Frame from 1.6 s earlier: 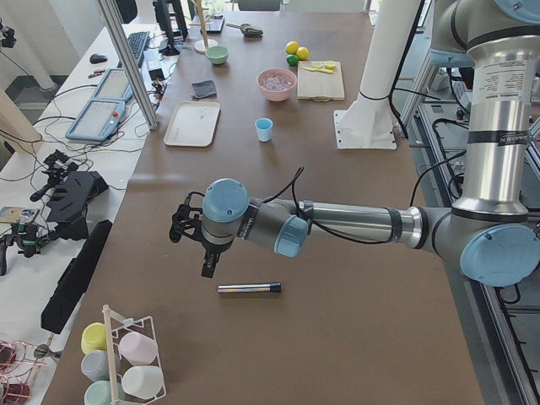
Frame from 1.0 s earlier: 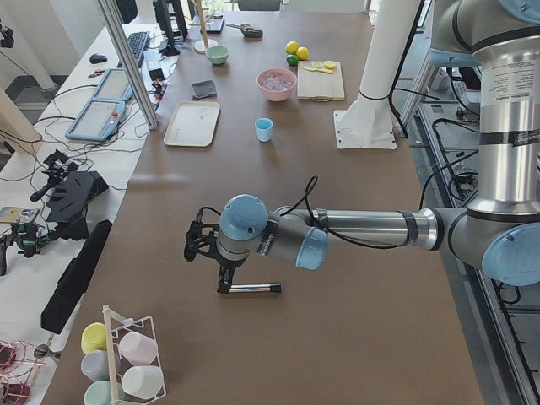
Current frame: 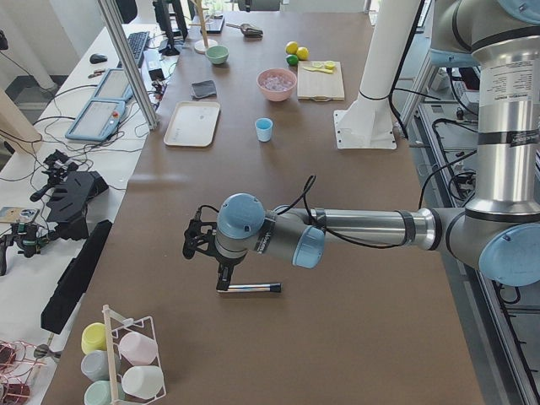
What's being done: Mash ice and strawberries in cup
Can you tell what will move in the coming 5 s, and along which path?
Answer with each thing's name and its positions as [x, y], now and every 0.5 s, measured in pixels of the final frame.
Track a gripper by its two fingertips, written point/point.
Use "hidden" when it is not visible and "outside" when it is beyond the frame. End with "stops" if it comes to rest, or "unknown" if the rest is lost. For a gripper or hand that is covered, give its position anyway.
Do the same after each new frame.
clear ice cube: [281, 87] [281, 87] [281, 87] [281, 87] [281, 87] [281, 87] [281, 87] [280, 87] [278, 86] [273, 88] [266, 93]
robot's right gripper: [251, 11]/[253, 4] [249, 33]/[250, 25] [254, 54]/[256, 47] [264, 67]/[265, 60] [273, 80]/[273, 70] [278, 85]/[277, 75] [282, 87]/[281, 80] [283, 90]/[282, 83] [281, 87]/[280, 83] [277, 82]/[276, 79] [269, 84]/[268, 81]

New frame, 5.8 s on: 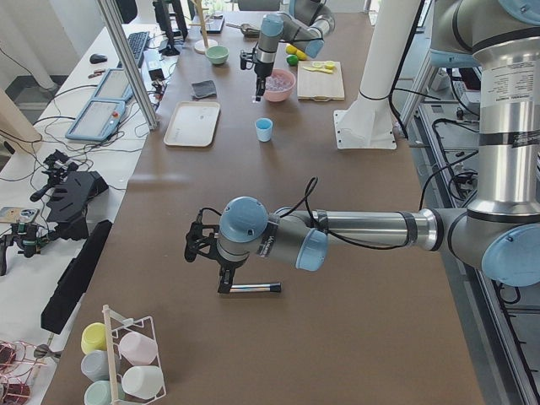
clear ice cube: [256, 100] [259, 114] hidden hidden hidden hidden hidden hidden hidden hidden hidden
robot's right gripper: [258, 102]/[258, 99] [261, 115]/[261, 112] [264, 120]/[264, 117] [265, 118]/[265, 110] [267, 101]/[267, 91] [269, 85]/[270, 75] [278, 85]/[279, 74] [280, 86]/[280, 75] [276, 84]/[275, 72] [276, 84]/[274, 73] [276, 83]/[274, 77]

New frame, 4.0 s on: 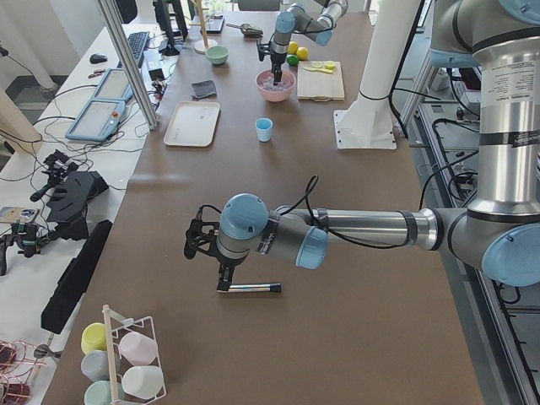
robot's right gripper: [276, 84]/[275, 72] [276, 84]/[274, 73] [276, 83]/[274, 77] [275, 83]/[273, 76] [276, 82]/[274, 76] [276, 83]/[274, 77] [275, 85]/[274, 79] [274, 84]/[273, 80] [271, 80]/[270, 76] [262, 88]/[262, 85] [260, 107]/[259, 104]

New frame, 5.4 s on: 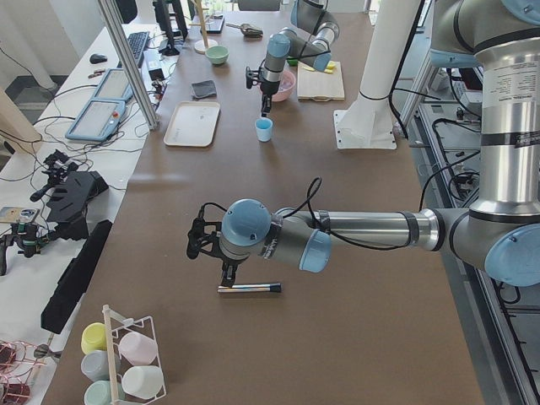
robot's right gripper: [264, 115]/[263, 112] [265, 117]/[264, 114] [264, 119]/[263, 110] [264, 104]/[264, 94] [265, 88]/[264, 79] [267, 81]/[265, 72] [270, 84]/[268, 77] [270, 86]/[268, 80] [269, 87]/[268, 82] [269, 86]/[268, 83] [265, 80]/[265, 77]

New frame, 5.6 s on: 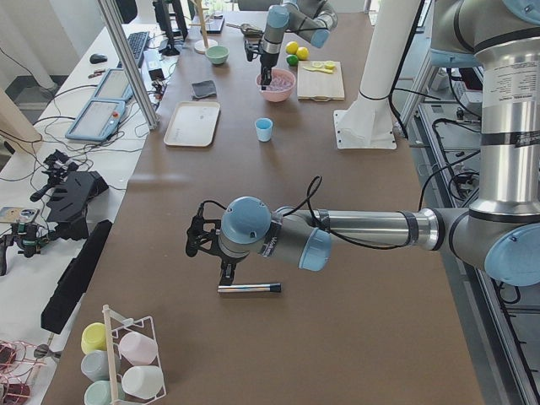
robot's left gripper: [225, 274]/[231, 242] [225, 275]/[231, 243] [225, 276]/[231, 244] [224, 275]/[230, 242] [226, 267]/[230, 235] [234, 253]/[237, 224] [249, 244]/[253, 220] [267, 235]/[270, 214] [268, 227]/[272, 208] [267, 230]/[270, 213] [267, 229]/[268, 222]
robot's right gripper: [264, 88]/[263, 85] [268, 114]/[267, 111] [267, 121]/[267, 118] [262, 118]/[262, 112] [257, 94]/[255, 83] [250, 58]/[247, 48] [249, 27]/[245, 19] [253, 13]/[248, 6] [254, 8]/[249, 1] stops

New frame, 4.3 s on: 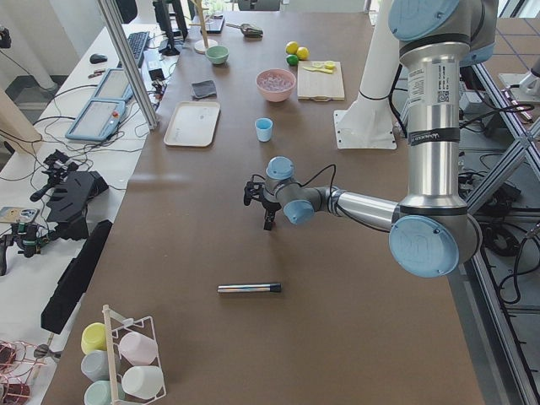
red strawberry: [272, 224] [271, 224] [270, 223] [265, 202] [255, 148] hidden hidden hidden hidden hidden hidden
robot's left gripper: [267, 229]/[270, 210] [268, 230]/[270, 218] [266, 226]/[267, 220] [259, 196]/[260, 189] [252, 151]/[252, 145] [265, 126]/[265, 120] [267, 123]/[267, 117] [265, 124]/[264, 118] [263, 127]/[262, 112] [252, 155]/[252, 139] [236, 210]/[241, 192]
robot's right gripper: [254, 8]/[249, 0] [254, 7]/outside [254, 7]/outside [255, 6]/outside [257, 3]/outside [260, 2]/outside outside stops

